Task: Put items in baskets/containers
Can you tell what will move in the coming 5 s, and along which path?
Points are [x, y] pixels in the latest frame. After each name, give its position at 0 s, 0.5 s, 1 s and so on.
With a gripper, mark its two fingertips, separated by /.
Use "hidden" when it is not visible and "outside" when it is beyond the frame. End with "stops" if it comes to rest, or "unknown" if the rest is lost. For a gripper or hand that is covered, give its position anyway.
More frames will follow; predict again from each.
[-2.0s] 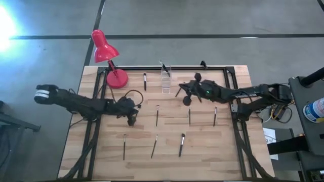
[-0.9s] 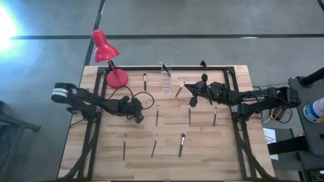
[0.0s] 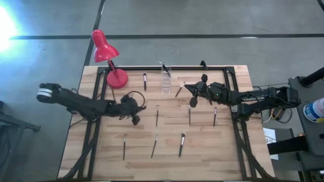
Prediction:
thin black makeup brush: [142, 109] [145, 109] [151, 110] [155, 110] [154, 109] [158, 95] [162, 72] hidden hidden hidden [165, 68]
robot's left gripper: [143, 109]/[143, 109] [147, 105]/[147, 105] [152, 106]/[152, 106] [156, 106]/[156, 106] [156, 105]/[156, 105] [154, 102]/[154, 102] [147, 103]/[147, 103] [147, 104]/[147, 104] stops
robot's right gripper: [185, 86]/[185, 86] [178, 93]/[178, 93] [161, 105]/[161, 101] [157, 112]/[156, 106] [155, 108]/[155, 107] [156, 98]/[156, 97] [164, 63]/[164, 62] [163, 62]/[163, 62] [164, 64]/[164, 64] [163, 66]/[165, 64] [168, 68]/[168, 68]

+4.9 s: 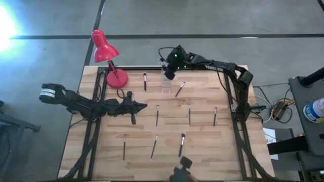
thin black makeup brush: [124, 147] [124, 147] [124, 147] [124, 147] [123, 147] [122, 146] [126, 141] [139, 130] [151, 119] [156, 113] [155, 113]
robot's left gripper: [147, 105]/[147, 105] [147, 113]/[147, 113] [130, 128]/[130, 128] [123, 135]/[126, 137] [124, 135]/[126, 137] [125, 137]/[125, 137] [137, 130]/[137, 130] [147, 122]/[147, 122] [154, 114]/[154, 114] [154, 110]/[154, 110] [154, 110]/[154, 110]
robot's right gripper: [167, 67]/[168, 66] [177, 78]/[177, 78] [186, 85]/[186, 85] [187, 86]/[187, 86] [187, 86]/[187, 86] [187, 86]/[187, 86] [187, 86]/[187, 86] [187, 86]/[187, 86] [184, 92]/[184, 92] [166, 112]/[166, 109] [157, 117]/[156, 112]

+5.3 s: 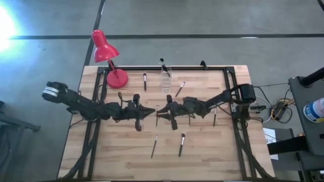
thin black makeup brush: [155, 112] [155, 113] [155, 114] [155, 115] [155, 115] [159, 107] [163, 93] [166, 80] [168, 72] stops
robot's left gripper: [154, 109]/[154, 109] [153, 110]/[154, 113] [156, 110]/[156, 112] [157, 110]/[157, 112] [158, 111]/[158, 112] [160, 102]/[160, 102] [163, 79]/[164, 80] [171, 68]/[171, 68] [170, 67]/[170, 67] stops
robot's right gripper: [156, 115]/[156, 113] [156, 114]/[156, 113] [155, 115]/[155, 115] [155, 116]/[155, 116] [155, 116]/[155, 116] [156, 116]/[156, 113] [173, 111]/[173, 111] [178, 110]/[178, 110] stops

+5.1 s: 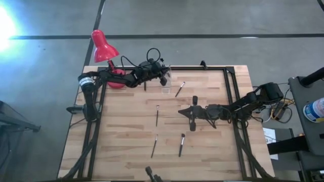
thin black makeup brush: [189, 115] [189, 115] [189, 115] [189, 115] [189, 115] [189, 115] [189, 115] [188, 114] hidden [180, 105] [178, 106]
robot's left gripper: [168, 68]/[168, 68] [170, 71]/[170, 72] [169, 70]/[170, 72] [165, 84]/[165, 84] [154, 106]/[154, 106] [152, 107]/[152, 107] [152, 108]/[152, 108] [152, 108]/[152, 108] [152, 108]/[152, 108] [153, 107]/[153, 107] [159, 109]/[159, 112]
robot's right gripper: [178, 112]/[178, 112] [178, 112]/[178, 112] [178, 112]/[178, 112] [175, 110]/[175, 110] [188, 107]/[188, 107] [190, 107]/[192, 105] [188, 105]/[192, 104] [189, 105]/[190, 105] [186, 105]/[186, 105] [181, 102]/[181, 102] [175, 103]/[175, 103]

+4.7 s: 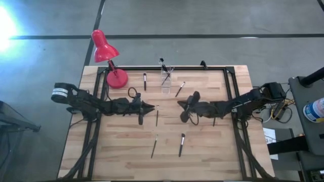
thin black makeup brush: [180, 105] [177, 107] [172, 111] [169, 114] [168, 113] [166, 106] [163, 97] [166, 80] hidden [166, 75] [166, 77]
robot's left gripper: [155, 107]/[155, 109] [160, 109]/[159, 112] [165, 110]/[164, 114] [169, 112]/[168, 116] [170, 113]/[170, 114] [168, 105]/[168, 105] [164, 95]/[164, 95] [166, 78]/[167, 78] [169, 69]/[169, 69] [168, 69]/[168, 69] [167, 70]/[167, 71]
robot's right gripper: [178, 102]/[178, 102] [174, 103]/[174, 103] [171, 108]/[171, 108] [167, 110]/[167, 110] [167, 110]/[167, 110] [173, 102]/[175, 99] [182, 103]/[182, 103] [185, 101]/[185, 101] stops

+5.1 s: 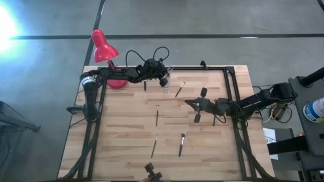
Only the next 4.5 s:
robot's left gripper: [166, 71]/[167, 71] [166, 71]/[167, 72] [159, 82]/[159, 82] [158, 87]/[158, 87] [160, 85]/[160, 85] [157, 91]/[157, 91] [150, 97]/[150, 97] [152, 109]/[152, 110] [157, 107]/[159, 109] [157, 105]/[159, 107]
robot's right gripper: [185, 101]/[185, 101] [185, 101]/[185, 101] [185, 101]/[185, 101] [185, 101]/[185, 101] [185, 101]/[185, 101] [185, 102]/[185, 102] [188, 95]/[188, 95] stops

